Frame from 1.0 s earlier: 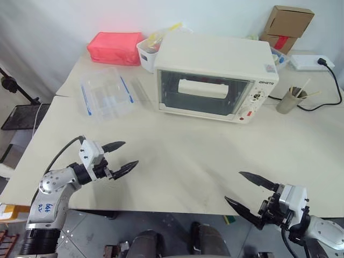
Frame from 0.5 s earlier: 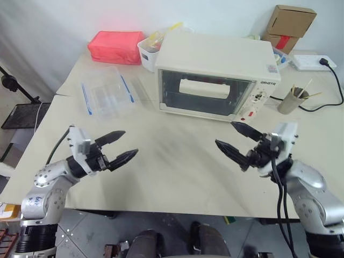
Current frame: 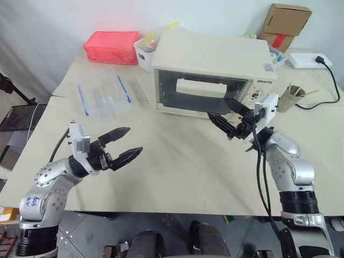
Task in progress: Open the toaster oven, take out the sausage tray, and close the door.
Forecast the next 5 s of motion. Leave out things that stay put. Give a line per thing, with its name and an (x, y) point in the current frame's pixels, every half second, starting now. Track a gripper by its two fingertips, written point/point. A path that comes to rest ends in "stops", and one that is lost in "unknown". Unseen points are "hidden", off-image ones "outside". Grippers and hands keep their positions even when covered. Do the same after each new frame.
glass oven door with white handle: (204, 95) (196, 101) (197, 108) (193, 118) (190, 132) (188, 137) stops
metal baking tray: hidden (199, 85) (199, 85) (199, 85) (199, 85) (199, 85) (199, 85) (199, 85) (196, 85) (196, 99) (198, 116)
red sausage: hidden (200, 84) (200, 84) (200, 84) (200, 84) (200, 84) (200, 84) (200, 84) (198, 84) (199, 98) (202, 115)
red sausage: hidden (217, 88) (217, 88) (217, 88) (217, 88) (217, 88) (217, 88) (217, 88) (214, 87) (217, 102) (220, 117)
left gripper: (131, 128)/(143, 147) (133, 126)/(146, 143) (145, 78)/(147, 80) (155, 99)/(157, 102) (161, 123)/(163, 127) (148, 125)/(159, 139) (137, 123)/(150, 139) (145, 112)/(160, 130) (161, 82)/(176, 99) (164, 77)/(178, 92) (157, 95)/(165, 104)
right gripper: (224, 99)/(207, 112) (213, 116)/(197, 137) (214, 121)/(196, 145) (224, 122)/(205, 145) (236, 123)/(216, 145) (207, 102)/(189, 126) (205, 89)/(193, 95) (193, 94)/(192, 96) (193, 92)/(192, 95) (193, 112)/(192, 114) (197, 130)/(198, 135)

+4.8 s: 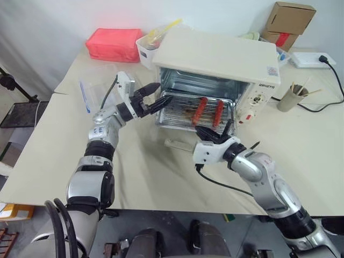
glass oven door with white handle: (188, 137) (188, 137) (188, 137) (188, 137) (188, 137) (190, 131) (195, 117) (200, 102) (203, 97) stops
metal baking tray: (197, 112) (200, 123) (187, 123) (180, 124) (169, 133) (149, 138) (132, 139) (115, 140) (127, 142) (152, 149) (168, 154)
red sausage: (199, 111) (205, 121) (193, 121) (185, 124) (170, 134) (151, 139) (136, 139) (121, 139) (131, 143) (155, 151) (172, 155)
red sausage: (218, 113) (221, 123) (211, 121) (203, 122) (189, 129) (167, 131) (149, 130) (130, 128) (144, 133) (173, 144) (193, 151)
left gripper: (161, 83)/(174, 96) (152, 113)/(152, 115) (155, 117)/(154, 119) (155, 125)/(154, 127) (145, 139)/(144, 142) (128, 148)/(127, 151) (117, 152)/(117, 154) (106, 155)/(106, 158) (114, 156)/(114, 159) (133, 157)/(132, 160) (147, 157)/(145, 159)
right gripper: (195, 126)/(196, 131) (200, 137)/(202, 141) (191, 136)/(193, 140) (184, 137)/(186, 142) (192, 139)/(191, 151) (216, 135)/(212, 146) (225, 122)/(222, 130) (235, 110)/(232, 114) (243, 126)/(238, 143) (251, 154)/(243, 184) (258, 157)/(248, 187)

